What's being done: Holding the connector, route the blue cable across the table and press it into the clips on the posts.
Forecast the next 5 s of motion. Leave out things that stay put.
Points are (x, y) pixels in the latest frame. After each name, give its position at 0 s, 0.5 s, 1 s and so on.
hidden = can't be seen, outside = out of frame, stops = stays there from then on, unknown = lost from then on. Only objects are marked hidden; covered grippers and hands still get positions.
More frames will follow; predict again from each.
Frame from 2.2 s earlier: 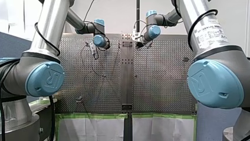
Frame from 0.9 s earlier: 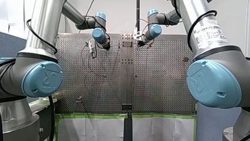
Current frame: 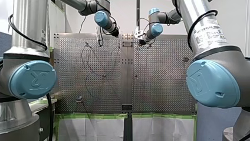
robot's left gripper: (118, 32) (126, 36) (129, 40) (128, 39) (129, 43) (130, 47) (128, 48) (127, 47) (127, 49) (127, 44) (129, 50)
robot's right gripper: (140, 43) (140, 43) (141, 43) (141, 43) (140, 43) (140, 43) (140, 43) (140, 43) (140, 46) (141, 54) (143, 58)

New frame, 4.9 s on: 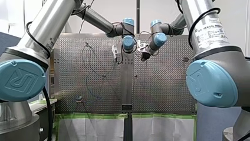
blue cable with connector: (102, 69) (102, 69) (103, 70) (104, 70) (104, 70) (105, 70) (105, 70) stops
robot's left gripper: (130, 49) (129, 54) (128, 62) (126, 74) (126, 82) (130, 79) (130, 77) (130, 79) (129, 75) (130, 79) (129, 77)
robot's right gripper: (143, 58) (146, 62) (147, 66) (147, 70) (148, 73) (149, 76) (149, 78) (150, 76) (152, 75) (154, 77) (156, 76)

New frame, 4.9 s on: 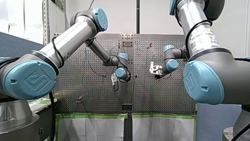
robot's left gripper: (129, 77) (130, 78) (128, 76) (133, 70) (143, 70) (146, 77) (150, 77) (150, 68) (149, 72) (148, 74) (148, 75)
robot's right gripper: (156, 76) (158, 75) (158, 75) (159, 75) (161, 71) stops

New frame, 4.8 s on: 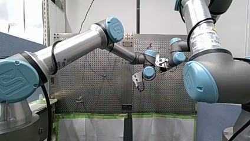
blue cable with connector: (109, 70) (109, 70) (110, 69) (110, 67) (111, 65) stops
robot's left gripper: (148, 74) (148, 74) (145, 68) (144, 61) (147, 47) (147, 41) (145, 45) (144, 47) (142, 47) (143, 48) (144, 51)
robot's right gripper: (161, 70) (161, 70) (160, 66) (160, 55) (162, 43) (162, 43) (160, 44) stops

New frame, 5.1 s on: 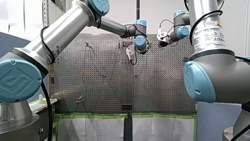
robot's left gripper: (144, 50) (146, 45) (149, 36) (144, 29) (141, 21) (139, 23) (138, 30) (137, 37) (135, 44) (128, 50) (120, 57)

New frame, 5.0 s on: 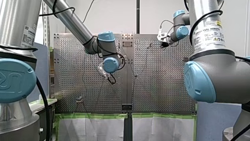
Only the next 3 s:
robot's left gripper: (120, 57) (116, 65) (110, 74) (108, 76) stops

